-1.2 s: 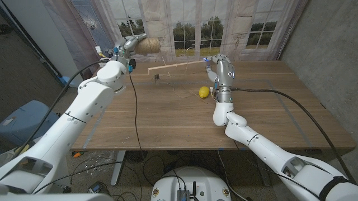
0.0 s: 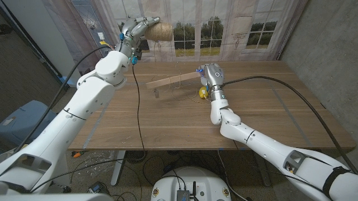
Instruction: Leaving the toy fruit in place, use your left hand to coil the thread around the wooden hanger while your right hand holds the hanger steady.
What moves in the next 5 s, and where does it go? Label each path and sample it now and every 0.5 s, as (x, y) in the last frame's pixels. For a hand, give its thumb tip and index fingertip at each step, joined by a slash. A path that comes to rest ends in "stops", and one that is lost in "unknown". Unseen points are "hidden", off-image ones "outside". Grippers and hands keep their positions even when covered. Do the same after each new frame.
twine spool: (158, 32) (161, 33) (158, 42) (157, 54) (157, 65) (153, 77) (149, 85) (148, 91) (149, 97) (150, 103) (150, 106)
wooden hanger: (177, 83) (178, 84) (183, 87) (189, 93) (196, 100) (198, 106) (200, 108) (202, 108) stops
left robot hand: (159, 19)/(151, 21) (162, 20)/(156, 21) (160, 30)/(154, 29) (161, 43)/(156, 41) (163, 57)/(159, 52) (162, 72)/(159, 66) (159, 82)/(155, 73) (157, 89)/(154, 78) (157, 94)/(156, 83) (157, 98)/(157, 87) (158, 98)/(159, 87)
right robot hand: (201, 77)/(197, 70) (202, 79)/(198, 73) (207, 82)/(202, 75) (213, 89)/(209, 82) (220, 97)/(216, 89) (222, 103)/(219, 95) (223, 105)/(220, 99) (223, 105)/(221, 100) (222, 105)/(221, 98) (221, 105)/(222, 96) (220, 103)/(221, 93)

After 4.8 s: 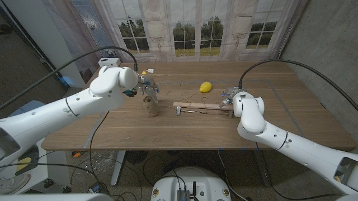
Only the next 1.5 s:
left robot hand: (157, 101)/(158, 90) (161, 92)/(161, 81) (165, 81)/(164, 70) (166, 74)/(164, 63)
right robot hand: (220, 106)/(222, 95) (219, 99)/(219, 90) (214, 91)/(215, 83) (209, 85)/(213, 78)

